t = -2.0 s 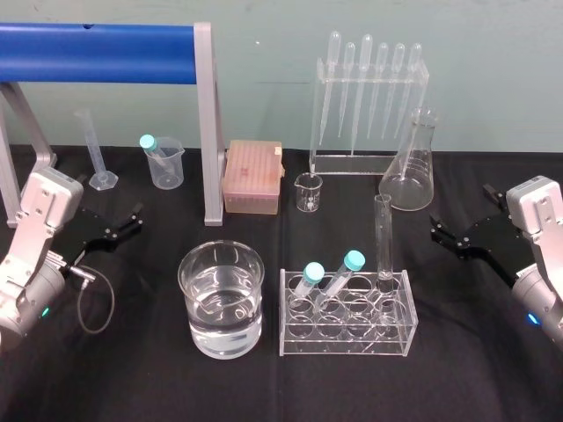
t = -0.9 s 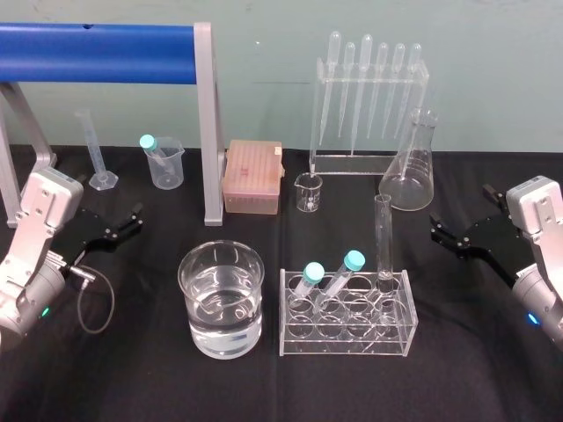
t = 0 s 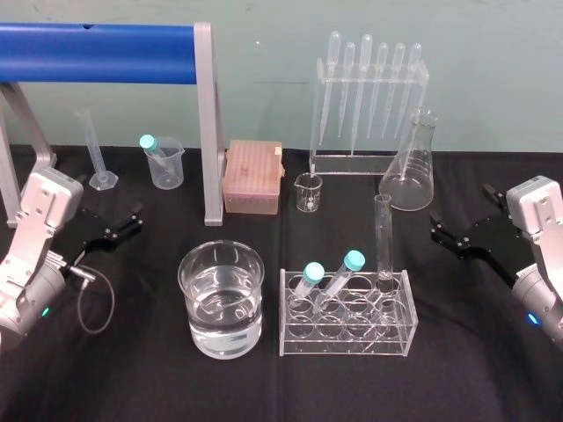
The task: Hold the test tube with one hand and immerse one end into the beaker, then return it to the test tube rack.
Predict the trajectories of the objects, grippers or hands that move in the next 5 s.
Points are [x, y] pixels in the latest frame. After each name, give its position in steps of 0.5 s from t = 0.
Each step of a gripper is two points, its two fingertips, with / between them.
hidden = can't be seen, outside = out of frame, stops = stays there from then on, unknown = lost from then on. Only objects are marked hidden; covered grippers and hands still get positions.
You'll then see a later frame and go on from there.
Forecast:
robot's right gripper: [432, 212]/[482, 188] [436, 178]/[486, 156] [412, 170]/[450, 136] [373, 203]/[404, 164] [357, 218]/[387, 181] [355, 224]/[385, 188] [358, 223]/[388, 189] [358, 223]/[388, 189] [360, 219]/[384, 192] [369, 211]/[378, 200] [370, 210]/[378, 201]

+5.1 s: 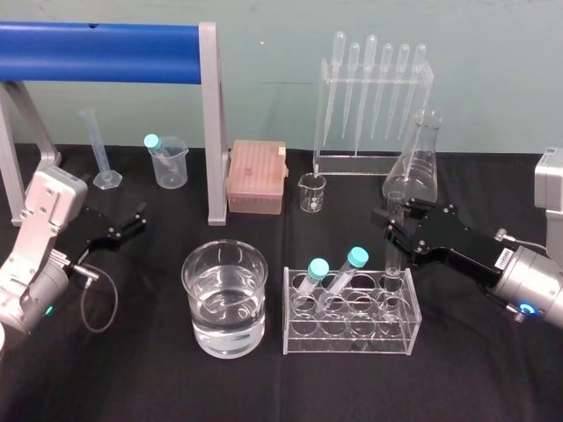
glass test tube: [393, 252] [398, 229] [404, 192] [400, 182] [399, 181] [399, 180] [399, 180] [399, 180] [362, 165] [294, 163] [247, 189]
robot's right gripper: [370, 210]/[378, 201] [375, 191]/[383, 183] [393, 144]/[400, 136] [389, 132]/[397, 125] [389, 132]/[397, 125] [389, 132]/[397, 125] [389, 132]/[397, 124] [389, 132]/[397, 124] [355, 116]/[361, 107] [276, 111]/[279, 98] [222, 143]/[223, 129]

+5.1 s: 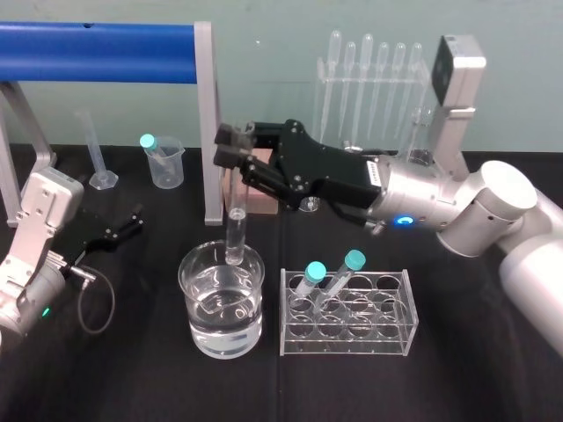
glass test tube: [238, 195] [218, 216] [214, 231] [210, 243] stops
robot's right gripper: [215, 149]/[216, 135] [190, 176]/[190, 163] [178, 195]/[179, 183] [178, 211]/[179, 200] stops

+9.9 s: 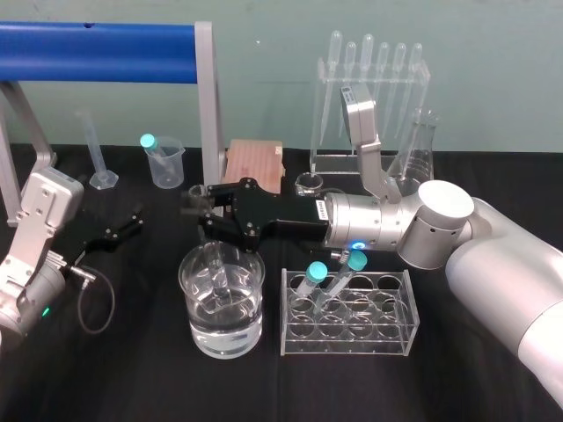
glass test tube: [210, 246] [213, 209] [272, 172] [346, 136] [421, 170] [412, 191] [406, 212] [399, 232] [392, 244] [386, 252] [386, 255]
robot's right gripper: [178, 213]/[180, 202] [184, 178]/[184, 164] [230, 93]/[231, 76] [333, 92]/[338, 77] [414, 123]/[421, 110] [400, 143]/[407, 133] [393, 164]/[400, 155] [382, 183]/[389, 175] [375, 201]/[381, 193] [366, 209]/[372, 200] [364, 211]/[369, 202]

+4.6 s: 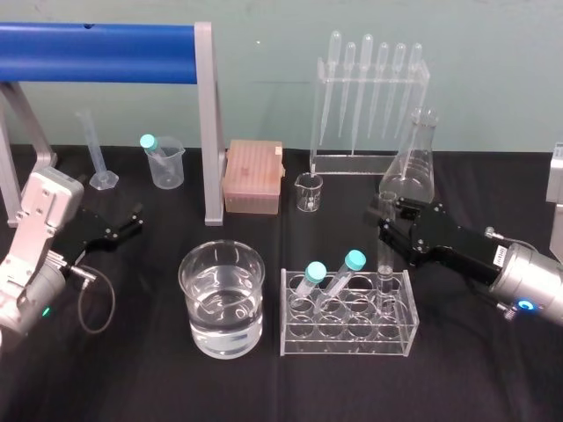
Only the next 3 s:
robot's right gripper: [364, 210]/[370, 202] [364, 211]/[369, 202] [357, 216]/[372, 194] [354, 223]/[377, 189] [392, 137]/[427, 102] [427, 185]/[470, 173] [421, 208]/[462, 202]

